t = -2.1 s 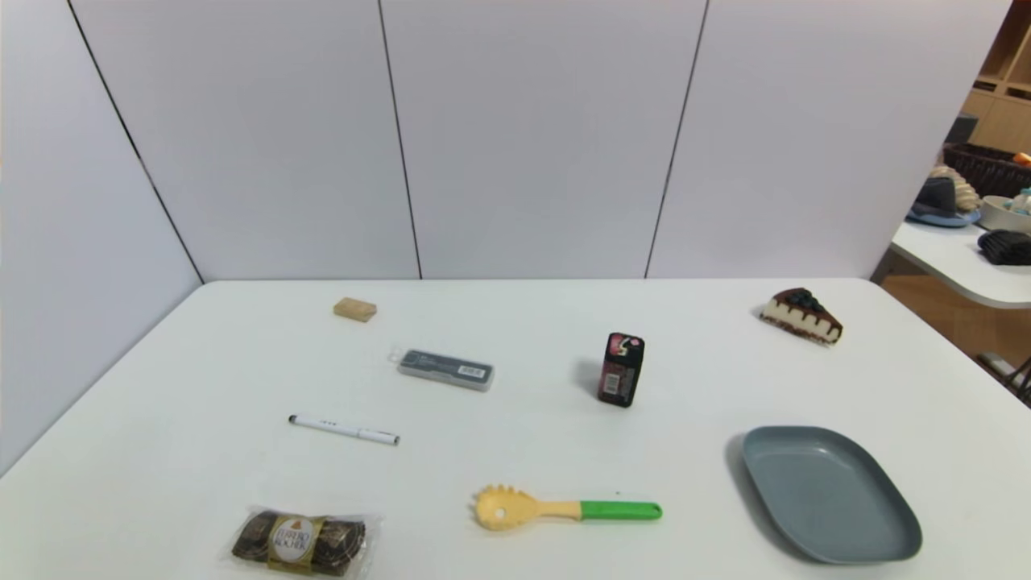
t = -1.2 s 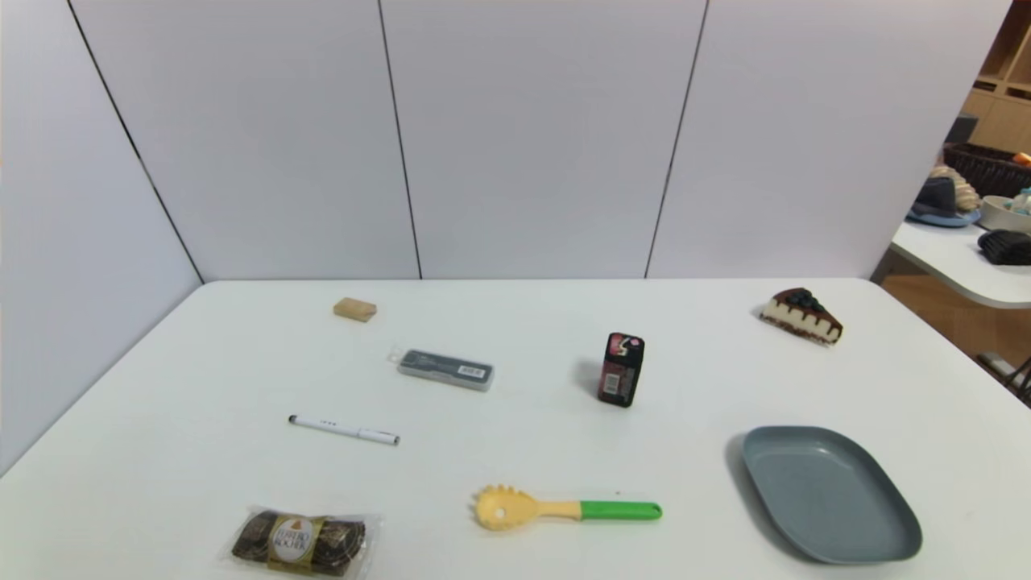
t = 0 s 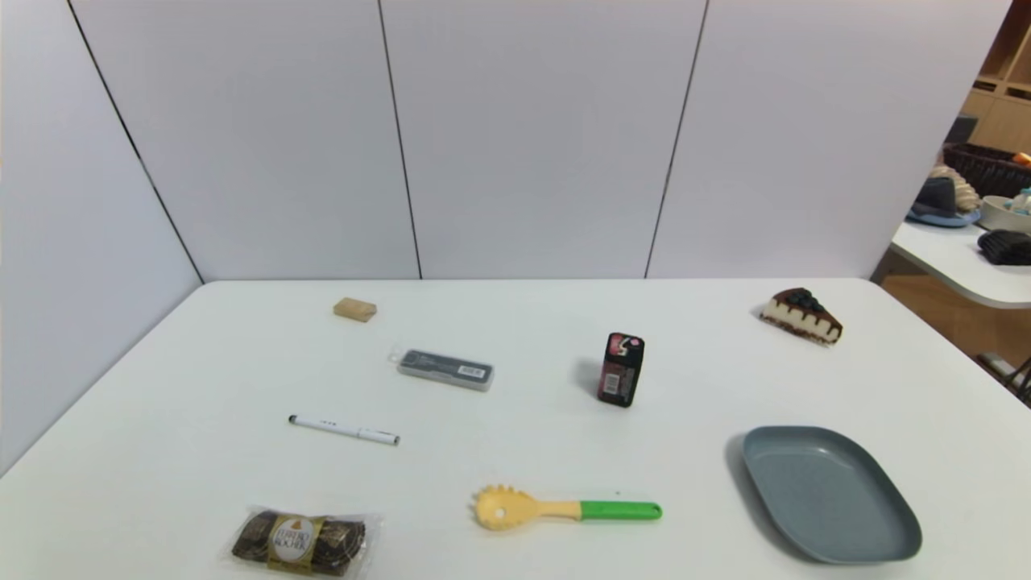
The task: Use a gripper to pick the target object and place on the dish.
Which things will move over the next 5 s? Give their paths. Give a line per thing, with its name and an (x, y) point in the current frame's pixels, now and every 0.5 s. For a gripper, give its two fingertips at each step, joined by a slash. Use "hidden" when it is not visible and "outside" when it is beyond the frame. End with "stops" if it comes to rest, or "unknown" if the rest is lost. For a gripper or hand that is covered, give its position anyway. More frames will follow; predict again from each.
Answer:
robot's right gripper: outside outside outside (920, 364)/(970, 217) (783, 452)/(793, 309) (717, 532)/(715, 380) (640, 530)/(646, 404) (600, 559)/(607, 440) (578, 565)/(586, 453) (553, 570)/(564, 461) (545, 571)/(556, 465)

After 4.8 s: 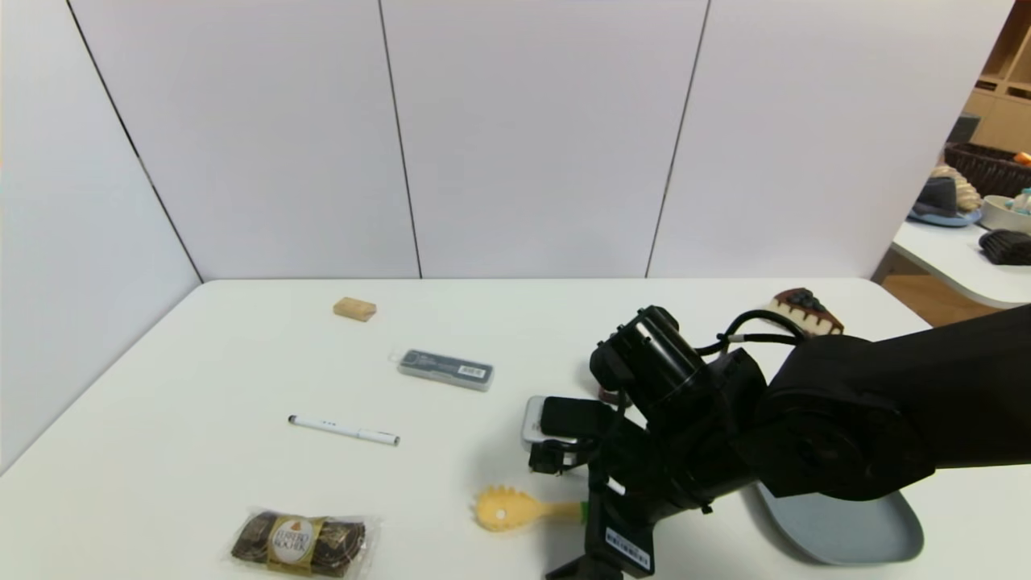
yellow pasta spoon with green handle: (562, 509) (562, 509) (562, 509) (562, 509) (567, 511) (573, 499) (579, 468) (598, 431) (715, 300) (847, 185) (911, 319)
robot's right gripper: (546, 570)/(557, 463) (546, 568)/(558, 464) (550, 565)/(562, 463) (553, 547)/(561, 481) (555, 516)/(556, 510) (554, 508)/(554, 503) (554, 465)/(554, 463) (567, 438)/(567, 435) (672, 262)/(674, 260) (822, 162)/(824, 160) (892, 288)/(894, 286)

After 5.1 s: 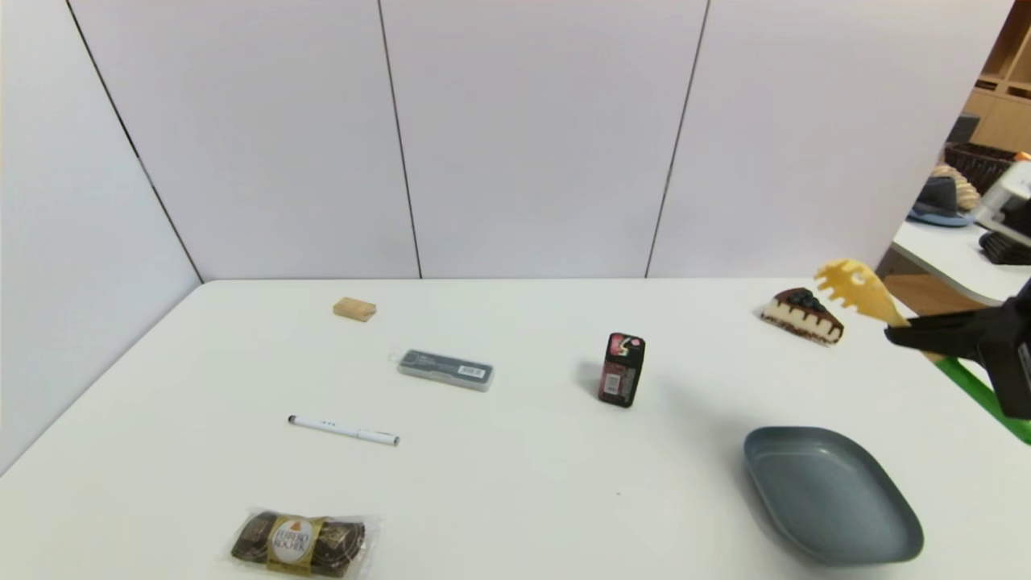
yellow pasta spoon with green handle: (918, 340) (903, 455) (886, 465) (870, 469) (874, 493) (870, 506) stops
robot's right gripper: (897, 314)/(898, 312) (886, 444)/(888, 443) (858, 455)/(860, 453) (847, 451)/(849, 450) (838, 455)/(839, 453) (822, 481)/(852, 445) (813, 433)/(862, 381) (891, 267)/(986, 209) outside outside outside

